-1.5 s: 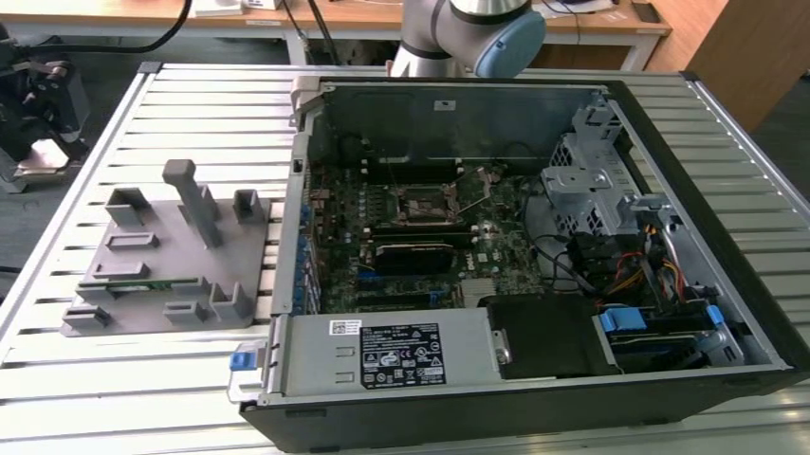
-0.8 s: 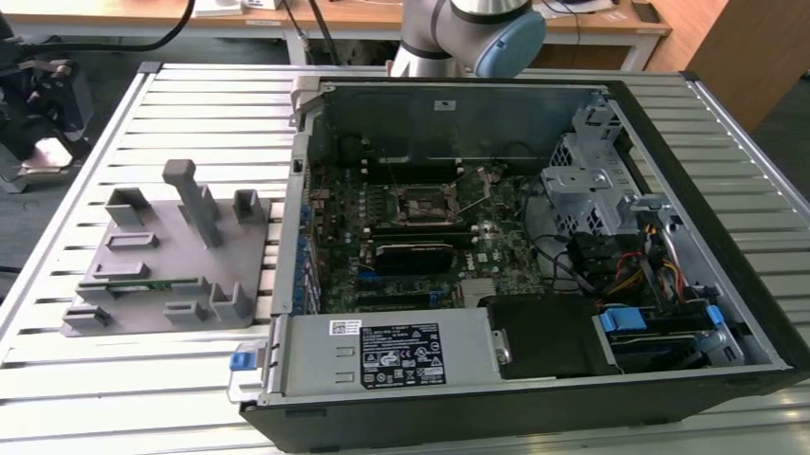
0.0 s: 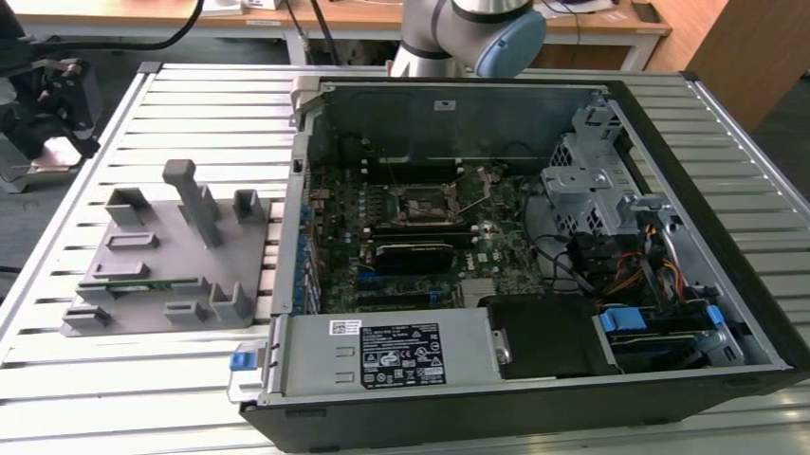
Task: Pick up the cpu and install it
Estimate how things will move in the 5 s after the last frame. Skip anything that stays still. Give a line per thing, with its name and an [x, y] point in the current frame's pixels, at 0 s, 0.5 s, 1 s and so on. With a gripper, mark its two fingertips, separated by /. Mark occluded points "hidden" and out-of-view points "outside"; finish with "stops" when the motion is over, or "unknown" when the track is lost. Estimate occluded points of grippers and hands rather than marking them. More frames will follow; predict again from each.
square silver CPU chip: [56, 155] [60, 154] [65, 152] [69, 151] [74, 149] [81, 149] [88, 149] [95, 148] [103, 148] [104, 145] [108, 144]
gripper: [94, 159]/[48, 159] [95, 156]/[48, 155] [97, 153]/[50, 153] [103, 153]/[56, 153] [110, 152]/[64, 152] [117, 152]/[70, 152] [124, 152]/[78, 152] [131, 152]/[85, 152] [137, 151]/[91, 151] [139, 149]/[93, 148] [142, 147]/[96, 147]

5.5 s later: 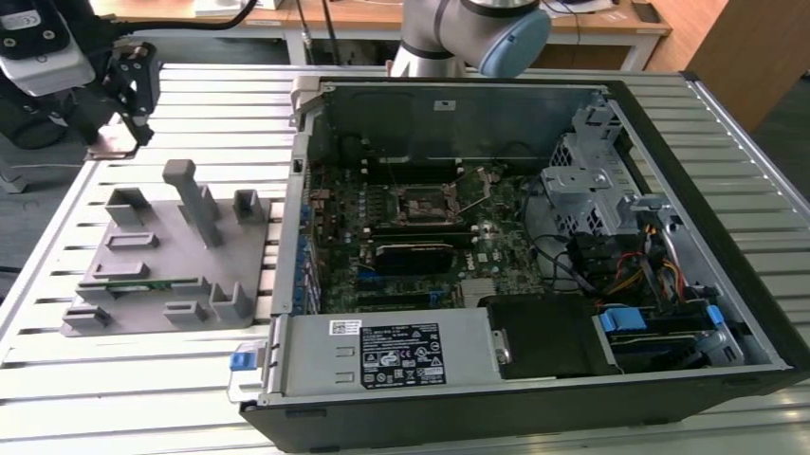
square silver CPU chip: [114, 143] [121, 142] [128, 141] [135, 140] [143, 139] [151, 139] [161, 138] [171, 138] [179, 137] [187, 137] [195, 136]
gripper: [148, 146]/[102, 146] [155, 146]/[109, 146] [162, 145]/[117, 145] [168, 145]/[123, 144] [175, 143]/[130, 143] [185, 142]/[140, 142] [193, 142]/[148, 142] [202, 142]/[157, 142] [211, 142]/[167, 142] [219, 142]/[175, 141] [226, 141]/[182, 141]

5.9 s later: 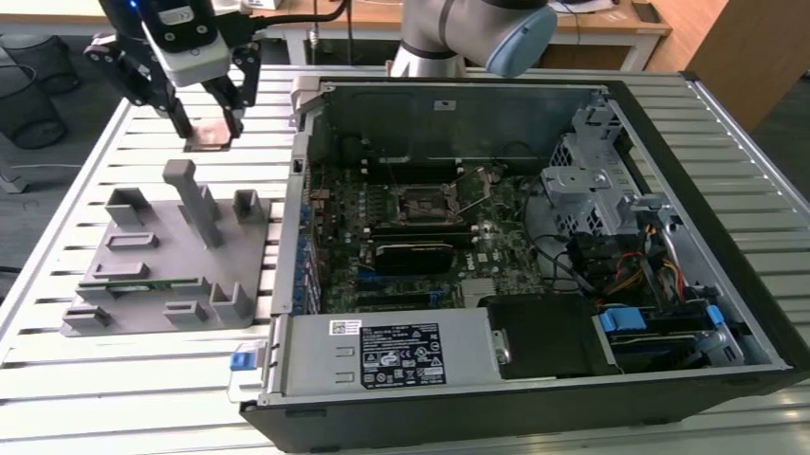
square silver CPU chip: [209, 135] [217, 134] [224, 134] [229, 133] [235, 132] [240, 131] [247, 130] [252, 130] [257, 130] [263, 129] [269, 128]
gripper: [238, 139]/[194, 139] [246, 139]/[202, 138] [252, 138]/[209, 138] [257, 137]/[214, 137] [263, 137]/[220, 137] [269, 137]/[226, 136] [274, 136]/[231, 136] [279, 135]/[236, 135] [284, 134]/[242, 134] [290, 134]/[248, 133] [295, 133]/[253, 133]

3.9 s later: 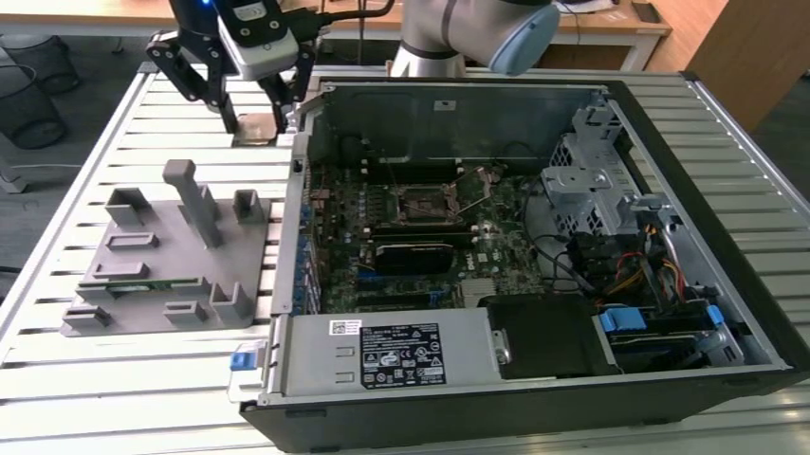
square silver CPU chip: [256, 130] [262, 129] [268, 128] [273, 128] [281, 127] [289, 127] [296, 126] [304, 126] [312, 124] [320, 123] [327, 121]
gripper: [283, 135]/[240, 134] [289, 134]/[246, 134] [294, 133]/[252, 133] [299, 133]/[258, 132] [305, 133]/[263, 132] [314, 132]/[273, 132] [322, 132]/[280, 131] [330, 131]/[289, 131] [337, 130]/[296, 130] [344, 129]/[304, 129] [353, 128]/[312, 127]

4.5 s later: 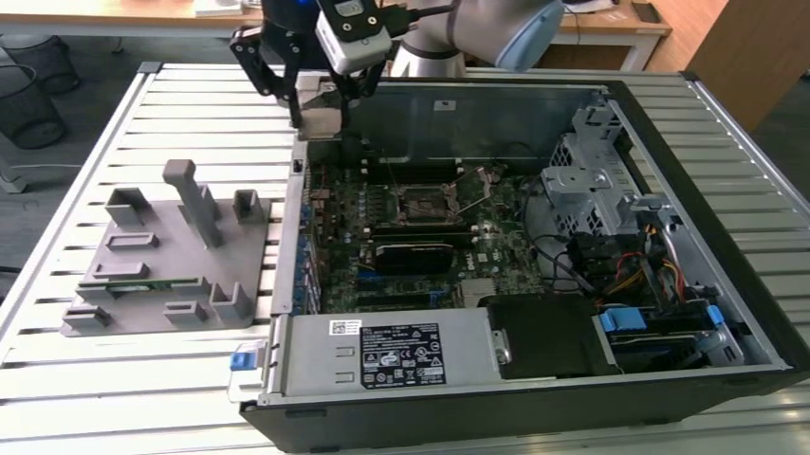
square silver CPU chip: [320, 123] [327, 121] [334, 120] [341, 119] [348, 118] [354, 117] [359, 115] [364, 113] [370, 112] [376, 111] [384, 110]
gripper: [344, 129]/[304, 129] [353, 128]/[312, 127] [359, 126]/[319, 126] [365, 125]/[325, 124] [370, 123]/[331, 123] [376, 122]/[336, 121] [381, 120]/[342, 120] [386, 118]/[347, 118] [391, 117]/[352, 117] [396, 116]/[358, 115] [404, 115]/[366, 114]

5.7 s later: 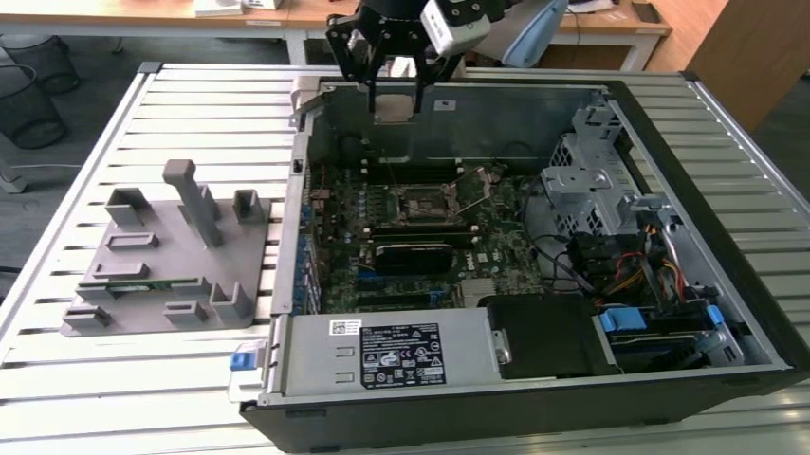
square silver CPU chip: [394, 109] [400, 109] [406, 109] [413, 109] [418, 109] [420, 109] [422, 109] stops
gripper: [413, 114]/[376, 114] [421, 114]/[384, 114] [426, 114]/[388, 114] [430, 114]/[393, 114] [437, 114]/[400, 114] [443, 114]/[406, 114] stops

